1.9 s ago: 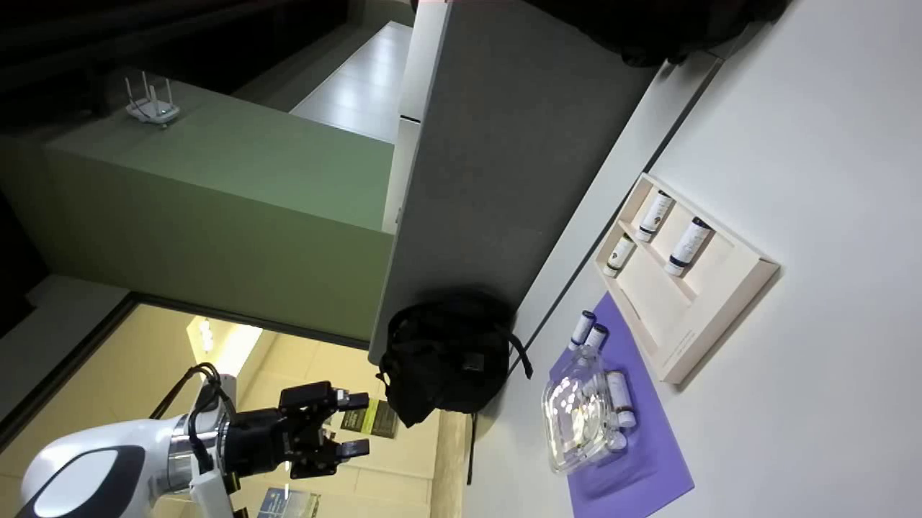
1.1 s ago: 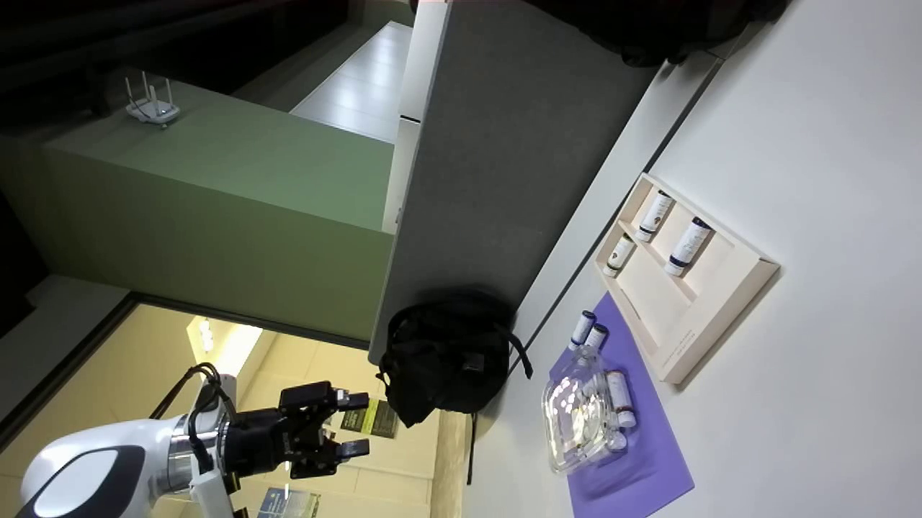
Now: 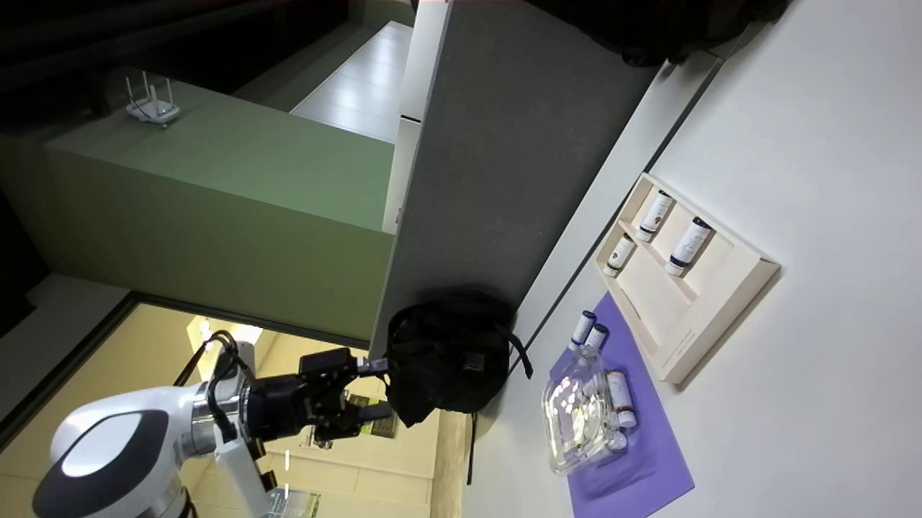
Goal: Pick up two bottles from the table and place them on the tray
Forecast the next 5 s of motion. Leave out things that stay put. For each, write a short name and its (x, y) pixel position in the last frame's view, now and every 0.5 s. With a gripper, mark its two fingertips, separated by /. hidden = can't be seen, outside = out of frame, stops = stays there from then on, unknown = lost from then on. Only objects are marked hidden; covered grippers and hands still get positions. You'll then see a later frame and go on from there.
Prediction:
gripper: (386, 366)/(388, 408) (448, 266)/(443, 300) (487, 241)/(475, 263) (486, 240)/(475, 262) (486, 260)/(469, 265) (510, 299)/(494, 295) (523, 303)/(507, 298) (572, 330)/(554, 314) (578, 330)/(567, 318) (586, 338)/(576, 323) (591, 332)/(581, 320)

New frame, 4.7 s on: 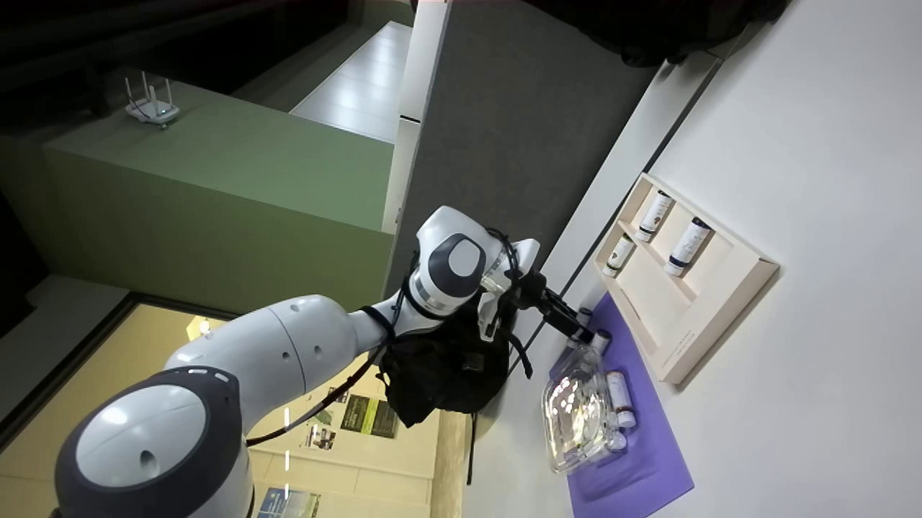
white bottle with blue cap: (579, 327) (578, 325) (589, 286) (614, 279) (634, 277) stops
white bottle with dark cap: (596, 350) (599, 355) (598, 353) (598, 353) (598, 353) (598, 353) (598, 353) (597, 354) (596, 354) (594, 347) (594, 317)
gripper: (591, 339)/(579, 322) (586, 325)/(579, 316) (591, 279)/(585, 272) (630, 260)/(622, 251) (634, 273)/(622, 257) (589, 293)/(571, 274) (593, 341)/(576, 323) (605, 348)/(588, 332) (611, 347)/(596, 335) (608, 340)/(600, 335) (608, 306)/(600, 300)

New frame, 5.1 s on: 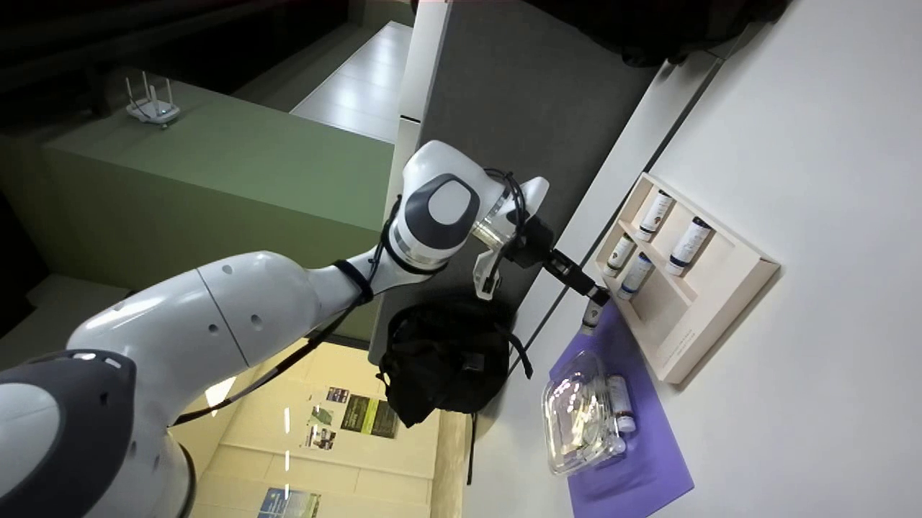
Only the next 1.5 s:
white bottle with dark cap: (594, 312) (614, 300) (627, 308) (635, 306)
gripper: (607, 301)/(599, 295) (631, 285)/(622, 277) (647, 301)/(638, 290) (657, 297)/(648, 285)

